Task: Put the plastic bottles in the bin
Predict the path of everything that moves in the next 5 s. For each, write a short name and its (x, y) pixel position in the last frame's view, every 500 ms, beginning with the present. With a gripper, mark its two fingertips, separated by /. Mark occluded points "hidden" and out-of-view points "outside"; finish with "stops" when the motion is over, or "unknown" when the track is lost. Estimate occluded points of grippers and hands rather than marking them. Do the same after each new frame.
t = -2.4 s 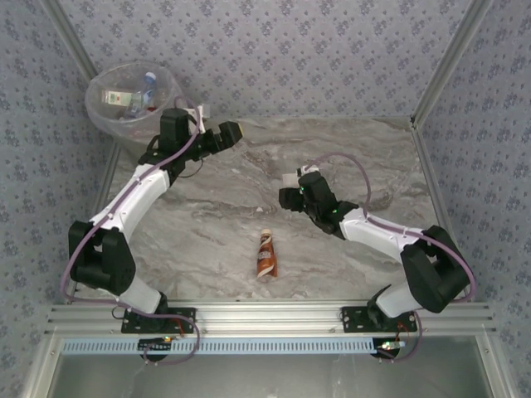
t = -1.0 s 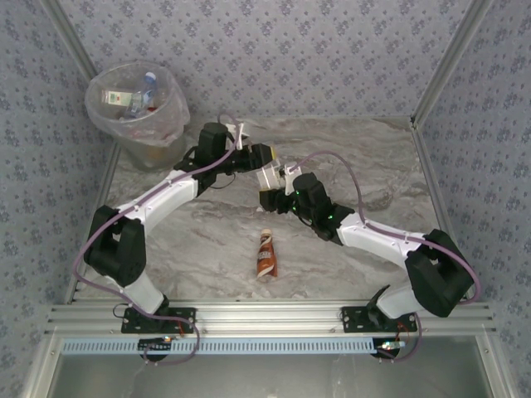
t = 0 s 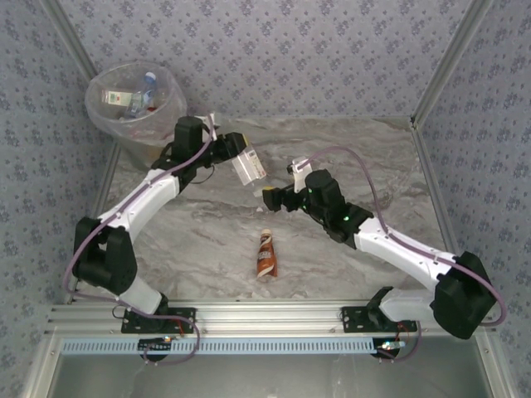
clear bottle with white label: (248, 164) (220, 142) (191, 120) (146, 109) (117, 96) (112, 93) (120, 97) (127, 103) stops
robot's left gripper: (236, 145)/(245, 141) (204, 121)/(215, 118) (172, 100)/(185, 96) (120, 94)/(134, 87) (89, 73)/(105, 68) (90, 67)/(106, 65) (113, 89)/(127, 88) (110, 90)/(139, 88) (143, 80)/(173, 80) (184, 105)/(216, 106) (213, 172)/(242, 169)
robot's right gripper: (266, 189)/(293, 178) (271, 187)/(298, 177) (276, 184)/(304, 176) (285, 180)/(315, 176) (291, 179)/(321, 177) (293, 179)/(322, 179) (296, 182)/(326, 183) (299, 184)/(328, 185) (300, 185)/(329, 187) (302, 186)/(332, 189) (313, 188)/(342, 194)

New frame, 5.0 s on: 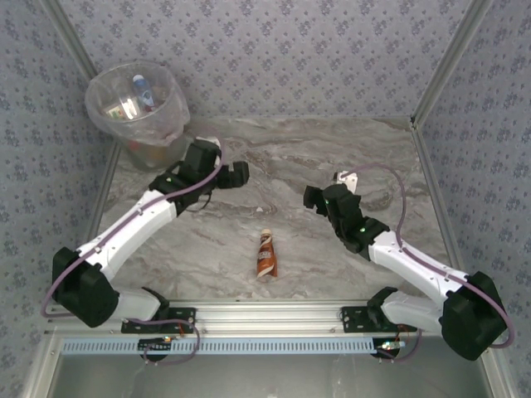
clear bottle with white label: (126, 104) (126, 104) (126, 104) (126, 104) (126, 104) (126, 104) (126, 104) hidden hidden hidden (115, 108)
brown coffee bottle: (266, 255) (266, 255) (265, 251) (263, 240) (261, 230) (217, 157) (170, 88) (165, 86) (159, 83) (155, 81) (155, 81)
robot's left gripper: (212, 171)/(242, 168) (239, 230)/(268, 233) (248, 252)/(276, 259) (252, 261)/(273, 267) (253, 235)/(267, 240) (213, 163)/(229, 164) (168, 95)/(185, 92) (148, 71)/(165, 66) (138, 68)/(162, 60) (146, 71)/(175, 61) (154, 85)/(186, 78)
robot's right gripper: (313, 188)/(342, 194) (316, 189)/(345, 197) (316, 192)/(345, 200) (316, 193)/(345, 201) (316, 194)/(345, 201) (312, 187)/(341, 194) (300, 180)/(329, 182) (305, 181)/(334, 183) (309, 182)/(339, 184) (313, 183)/(343, 186) (352, 182)/(383, 191)

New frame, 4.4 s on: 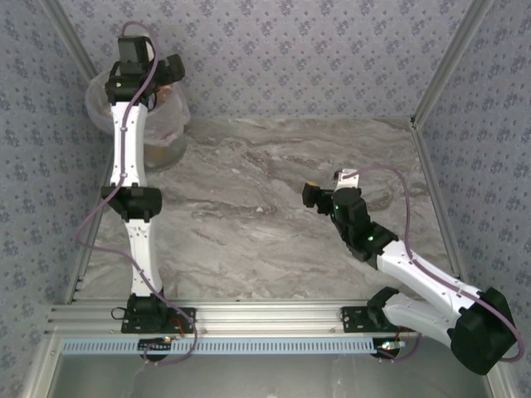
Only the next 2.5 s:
robot's left gripper: (145, 74)/(174, 65) (153, 75)/(186, 68) (148, 138)/(179, 130) (131, 204)/(160, 193) (149, 201)/(177, 196) (143, 197)/(171, 190)
robot's right gripper: (311, 183)/(341, 186) (345, 181)/(376, 188) (368, 190)/(397, 200) (359, 195)/(387, 199) (357, 188)/(385, 191) (357, 185)/(385, 188)

